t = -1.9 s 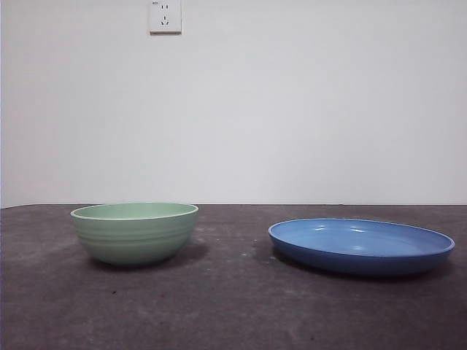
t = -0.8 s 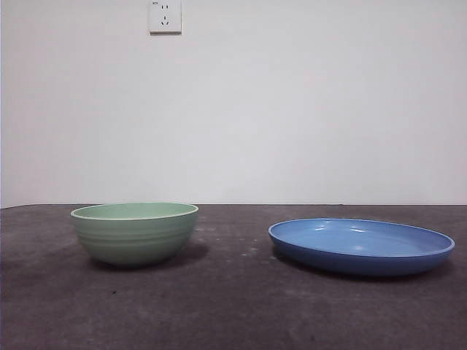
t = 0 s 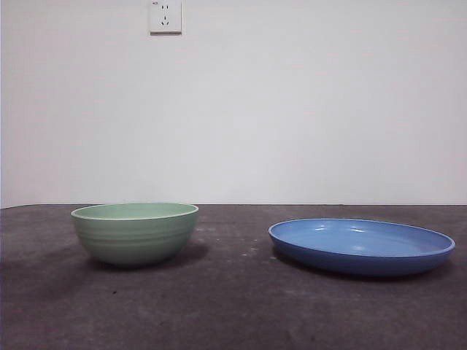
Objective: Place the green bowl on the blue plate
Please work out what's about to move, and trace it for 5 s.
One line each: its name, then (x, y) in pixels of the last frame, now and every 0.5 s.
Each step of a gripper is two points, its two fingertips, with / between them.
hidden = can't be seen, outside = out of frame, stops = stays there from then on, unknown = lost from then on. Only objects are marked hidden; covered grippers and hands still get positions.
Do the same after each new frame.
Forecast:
green bowl: (135, 233) (135, 233) (135, 233) (135, 233) (135, 233) (139, 228) (219, 136) (311, 163) (341, 214) (351, 227) (351, 227)
left gripper: outside (21, 18)/(63, 1) (42, 93)/(89, 74) (61, 177)/(109, 164) (80, 219)/(106, 214) (90, 216)/(102, 213) (164, 134)/(175, 129) (254, 166)/(264, 159) (285, 216)/(294, 212) (287, 219)/(306, 208) (264, 165)/(295, 154)

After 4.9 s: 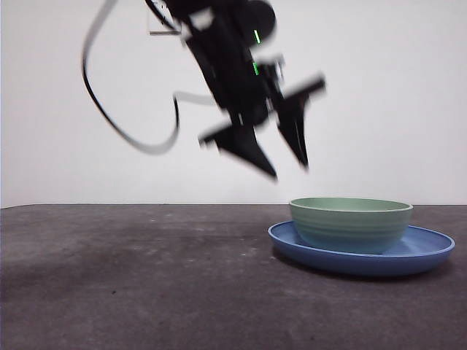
green bowl: (351, 227) (351, 227) (351, 227) (351, 227) (351, 227) (351, 227) (351, 227) (351, 227) (351, 227) (343, 222) (328, 189)
blue plate: (361, 246) (361, 246) (361, 246) (361, 246) (361, 246) (361, 246) (361, 246) (361, 246) (362, 247) (355, 243) (339, 208)
left gripper: (276, 179)/(306, 169) (182, 69)/(212, 48) (118, 20)/(143, 1) (103, 15)/(125, 0) stops
right gripper: outside outside outside outside (464, 89)/(466, 104) (438, 165)/(466, 178) (425, 215)/(461, 228) (423, 238)/(448, 245) (428, 243)/(439, 246) (421, 233)/(429, 236) (406, 201)/(413, 204)

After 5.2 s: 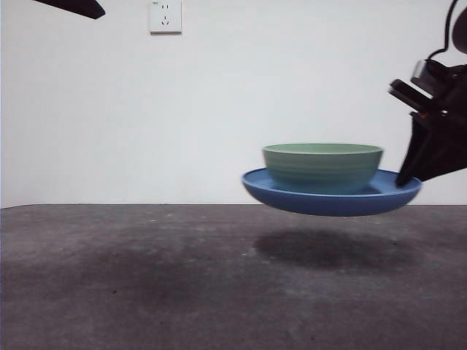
green bowl: (323, 171) (260, 155) (213, 190) (210, 225) stops
blue plate: (332, 190) (266, 176) (217, 211) (215, 247) stops
right gripper: (399, 185)/(406, 188) (337, 172)/(344, 176) (294, 206)/(301, 209) (291, 242)/(298, 244) (282, 236)/(304, 248) (300, 179)/(327, 193) (342, 80)/(370, 97) (405, 0)/(431, 14) outside outside outside

